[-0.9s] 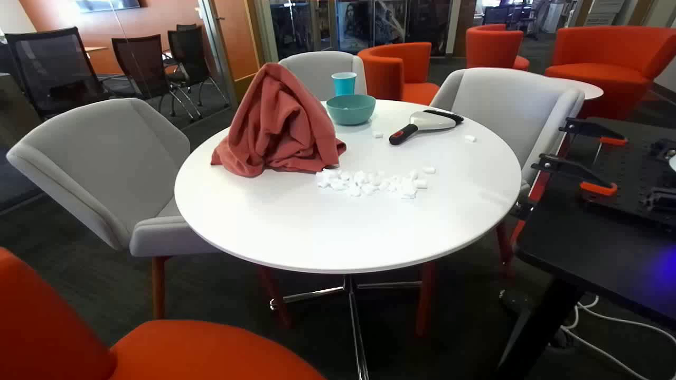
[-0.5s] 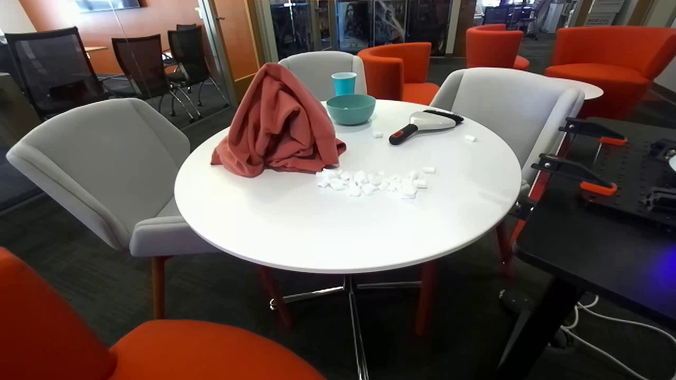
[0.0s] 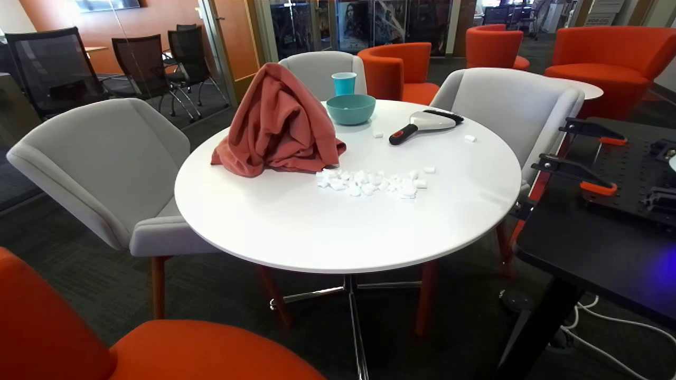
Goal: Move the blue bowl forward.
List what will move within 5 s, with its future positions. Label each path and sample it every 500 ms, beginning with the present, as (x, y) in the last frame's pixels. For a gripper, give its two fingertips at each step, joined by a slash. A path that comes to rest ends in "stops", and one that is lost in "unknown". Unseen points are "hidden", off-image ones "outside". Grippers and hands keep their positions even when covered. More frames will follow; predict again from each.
teal blue bowl: (351, 110) (351, 110) (351, 110) (351, 110) (351, 110) (351, 110) (351, 110) (351, 108) (344, 101) (347, 89) (356, 84)
gripper: outside (464, 7)/(443, 8) (457, 24)/(435, 26) (427, 45)/(399, 43) (393, 75)/(366, 73) (389, 90)/(364, 90) (386, 100)/(365, 99) (378, 103)/(371, 103) (370, 103)/(369, 103) (368, 85)/(367, 85) (385, 75)/(384, 74)

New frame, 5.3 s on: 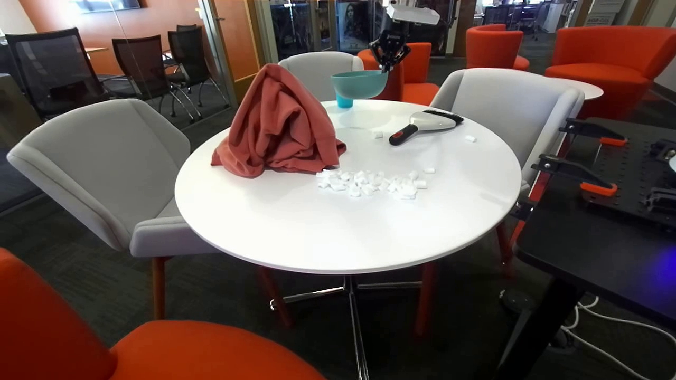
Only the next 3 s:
teal blue bowl: (359, 84) (370, 100) (380, 115) (390, 129) (391, 134) (396, 145) (396, 148)
gripper: (385, 78)/(384, 78) (385, 93)/(384, 93) (397, 110)/(396, 110) (413, 117)/(412, 118) (413, 121)/(412, 121) (415, 131)/(414, 131) (413, 126)/(404, 129)

